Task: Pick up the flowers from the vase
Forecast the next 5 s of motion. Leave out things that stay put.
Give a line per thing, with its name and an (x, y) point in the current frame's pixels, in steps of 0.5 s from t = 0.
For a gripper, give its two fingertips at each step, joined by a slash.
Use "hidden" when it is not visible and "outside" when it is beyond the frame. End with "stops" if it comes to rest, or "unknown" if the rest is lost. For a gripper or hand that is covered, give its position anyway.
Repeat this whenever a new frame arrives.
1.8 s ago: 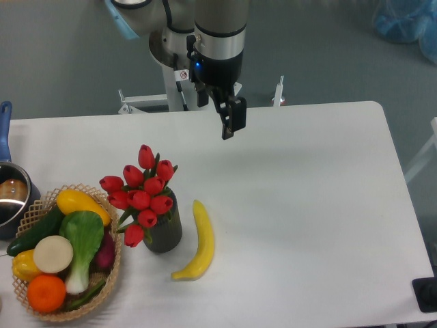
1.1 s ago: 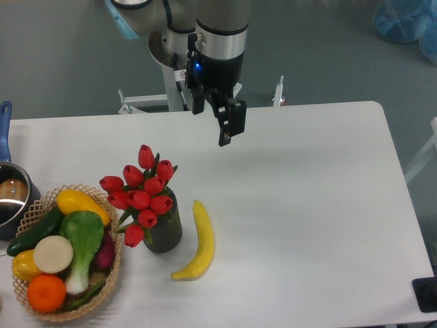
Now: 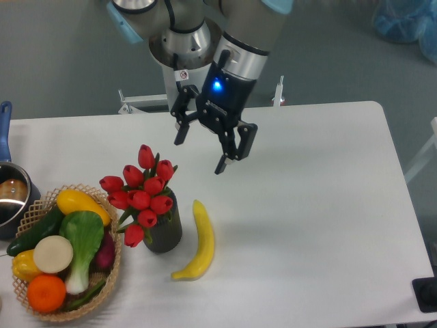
gripper: (216, 169)/(178, 142) (244, 179)/(206, 151) (238, 197)/(204, 166) (216, 202)/(186, 170) (207, 198)/(180, 166) (188, 198)/(164, 165) (181, 200)/(159, 166) (170, 209)/(150, 175) (163, 216)/(144, 181) (158, 218)/(139, 182) (156, 219)/(138, 184)

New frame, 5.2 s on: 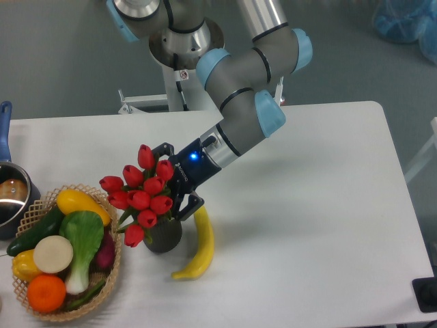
red tulip bouquet: (142, 196) (138, 195) (136, 194) (134, 195) (135, 196) (139, 194) (140, 183) (143, 167) (144, 151) (154, 142) (171, 133)
gripper: (154, 219)/(136, 183) (147, 219)/(129, 183) (149, 219)/(131, 183) (145, 214)/(134, 193) (144, 212)/(136, 196) (147, 210)/(140, 198) (146, 202)/(137, 187) (149, 187)/(138, 172) (144, 175)/(132, 159) (157, 169)/(144, 152) (169, 161)/(154, 143)

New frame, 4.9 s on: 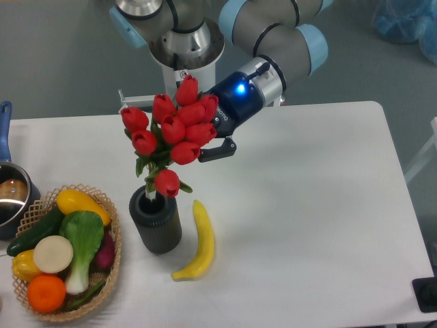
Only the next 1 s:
red tulip bouquet: (171, 134) (174, 126) (187, 123)
gripper: (169, 161)/(154, 144) (168, 152)/(154, 134) (179, 151)/(164, 132)

